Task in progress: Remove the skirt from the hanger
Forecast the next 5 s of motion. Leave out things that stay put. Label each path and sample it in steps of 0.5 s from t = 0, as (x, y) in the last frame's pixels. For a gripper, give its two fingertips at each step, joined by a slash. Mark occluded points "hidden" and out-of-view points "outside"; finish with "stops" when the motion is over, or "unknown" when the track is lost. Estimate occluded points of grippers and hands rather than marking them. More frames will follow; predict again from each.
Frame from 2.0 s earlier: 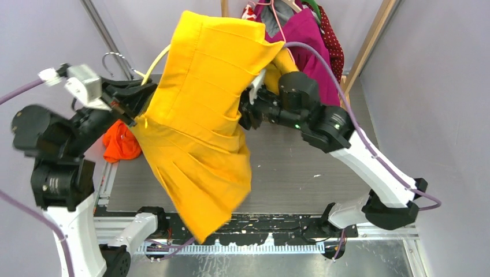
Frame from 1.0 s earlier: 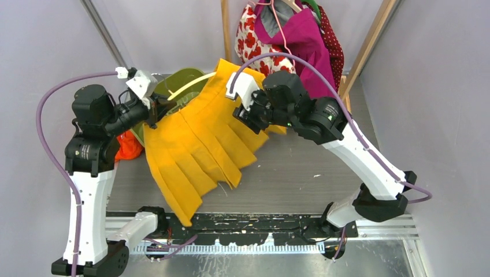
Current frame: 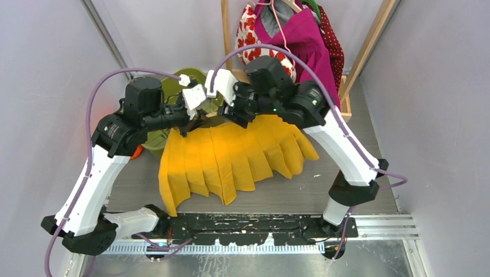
yellow pleated skirt: (230, 156) (228, 161) (224, 165) (220, 170) (221, 169) (224, 164) (225, 161) (223, 167) (222, 171) stops
pale yellow wavy hanger: (232, 125) (228, 129) (221, 132) (217, 132) (219, 130) (225, 126) (229, 124) (224, 130) (221, 133) stops
robot's left gripper: (211, 118)/(211, 119) (210, 124)/(211, 126) (202, 128)/(203, 129) (206, 122)/(206, 124) (205, 119)/(206, 120) (206, 116)/(207, 117) (210, 114)/(211, 115) (209, 124)/(210, 126) (209, 128)/(210, 129) stops
robot's right gripper: (226, 117)/(230, 100) (229, 122)/(232, 104) (228, 128)/(229, 112) (231, 127)/(233, 114) (230, 121)/(234, 107) (231, 116)/(237, 100) (236, 110)/(248, 89) (255, 90)/(272, 62) (240, 124)/(242, 99) (240, 130)/(238, 106) (228, 132)/(226, 111)

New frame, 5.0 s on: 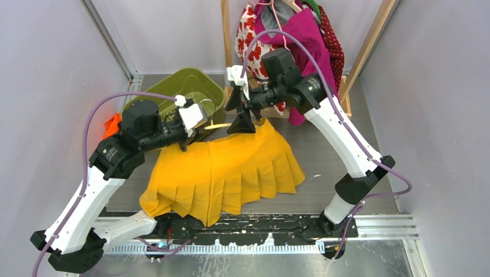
yellow pleated skirt: (222, 171) (222, 171) (221, 170) (219, 170) (216, 169) (232, 153) (241, 149) (240, 152) (241, 149) stops
pale yellow wavy hanger: (221, 133) (221, 133) (220, 132) (218, 129) (216, 126) (231, 117) (238, 114) (239, 115) (240, 113) (242, 112) (243, 111)
robot's left gripper: (209, 128)/(210, 130) (209, 129)/(210, 130) (208, 127)/(209, 129) (208, 128)/(208, 129) (204, 114)/(209, 123) (198, 104)/(204, 113) (203, 96)/(208, 102) (200, 104)/(203, 106) (195, 96)/(206, 107) (193, 96)/(203, 105) (198, 101)/(199, 102)
robot's right gripper: (227, 132)/(225, 111) (219, 131)/(217, 112) (213, 129)/(213, 124) (212, 129)/(212, 126) (212, 122)/(213, 120) (226, 110)/(227, 108) (234, 107)/(235, 104) (232, 107)/(233, 104) (234, 106)/(236, 103) (237, 106)/(238, 103) (239, 105)/(241, 102)

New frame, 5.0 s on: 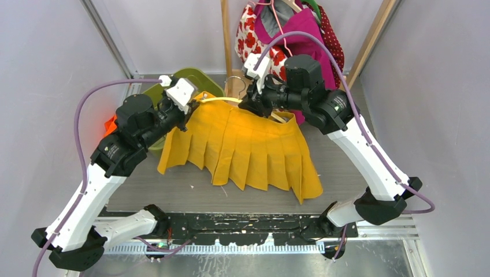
yellow pleated skirt: (243, 146) (247, 144) (243, 141) (263, 144) (272, 148) (273, 148) (272, 148) (272, 148) (272, 148) (273, 148) (275, 150)
pale yellow wavy hanger: (243, 111) (249, 110) (250, 110) (264, 115) (269, 117) stops
robot's left gripper: (198, 102)/(199, 102) (191, 107)/(192, 107) (186, 96)/(187, 96) (168, 77)/(169, 77) (161, 80)/(164, 80) (193, 92)/(202, 100) (206, 95)/(212, 105) (210, 93)/(214, 102) (213, 92)/(217, 101) (224, 101)/(224, 101) (222, 103)/(223, 103)
robot's right gripper: (239, 105)/(241, 102) (246, 103)/(248, 100) (252, 104)/(254, 101) (260, 105)/(262, 102) (272, 111)/(274, 108) stops

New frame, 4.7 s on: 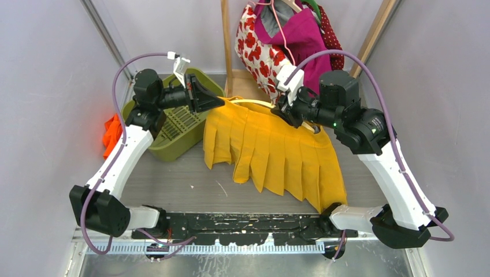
yellow pleated skirt: (274, 149) (276, 151) (268, 151) (261, 145) (259, 139) (247, 135) (242, 133) (238, 132) (215, 132) (238, 131) (246, 128)
pale yellow wavy hanger: (270, 116) (268, 116) (262, 117) (258, 113) (256, 106) (247, 104) (246, 104) (245, 103) (237, 105) (260, 108) (267, 100)
robot's left gripper: (224, 101)/(224, 101) (219, 105)/(219, 105) (208, 104)/(209, 104) (206, 94)/(206, 94) (224, 88)/(224, 89) (219, 79)/(219, 79) (215, 79)/(216, 79) (212, 77)/(213, 78) (211, 73)/(212, 73) (209, 76)/(209, 76) (205, 76)/(205, 76)
robot's right gripper: (272, 109)/(274, 107) (271, 109)/(273, 107) (269, 109)/(271, 106) (267, 107)/(268, 104) (257, 102)/(259, 99) (245, 100)/(247, 97) (237, 100)/(238, 97) (247, 104)/(249, 101) (239, 110)/(241, 107) (269, 110)/(271, 107) (287, 105)/(289, 103)

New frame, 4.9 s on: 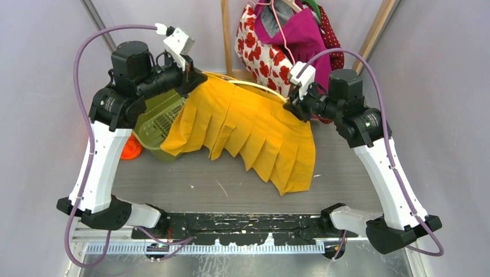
yellow pleated skirt: (244, 128) (256, 128) (264, 129) (262, 127) (234, 117) (191, 106) (183, 94) (148, 69) (151, 103) (162, 103) (174, 118)
pale yellow wavy hanger: (266, 100) (270, 97) (273, 93) (278, 68) (288, 49) (299, 49) (302, 50) (300, 52) (294, 56) (293, 59) (289, 63)
robot's left gripper: (205, 75)/(205, 75) (206, 79)/(206, 80) (206, 78)/(207, 79) (206, 80)/(206, 80) (202, 81)/(203, 81) (160, 33)/(161, 33) outside outside (128, 32)/(129, 32) (151, 39)/(152, 39) (177, 87)/(178, 87)
robot's right gripper: (286, 105)/(288, 103) (295, 103)/(297, 101) (295, 96)/(298, 94) (299, 83)/(302, 81) (317, 49)/(320, 47) (324, 36)/(327, 35) (325, 41)/(329, 40) (324, 41)/(327, 40) (317, 49)/(321, 48) (318, 55)/(322, 54) (315, 60)/(318, 59)

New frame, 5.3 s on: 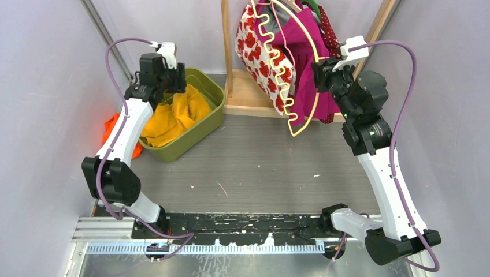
pale yellow wavy hanger: (289, 64) (292, 69) (363, 58) (380, 63) (353, 69) (367, 36) (372, 31) (370, 29) (362, 20) (360, 13) (351, 14)
robot's left gripper: (172, 82)/(185, 83) (153, 71)/(180, 73) (160, 80)/(185, 83) (169, 85)/(194, 90) (168, 85)/(194, 90) (162, 86)/(188, 91) (161, 85)/(187, 90) (161, 89)/(187, 93) (160, 87)/(186, 91) stops
robot's right gripper: (314, 63)/(318, 62) (316, 67)/(319, 66) (380, 65)/(385, 65) (398, 77)/(402, 78) (368, 67)/(372, 67) (380, 37)/(384, 37) (384, 29)/(388, 28) (390, 27)/(394, 27) (375, 21)/(379, 21) (375, 7)/(378, 6) (370, 5)/(374, 5)

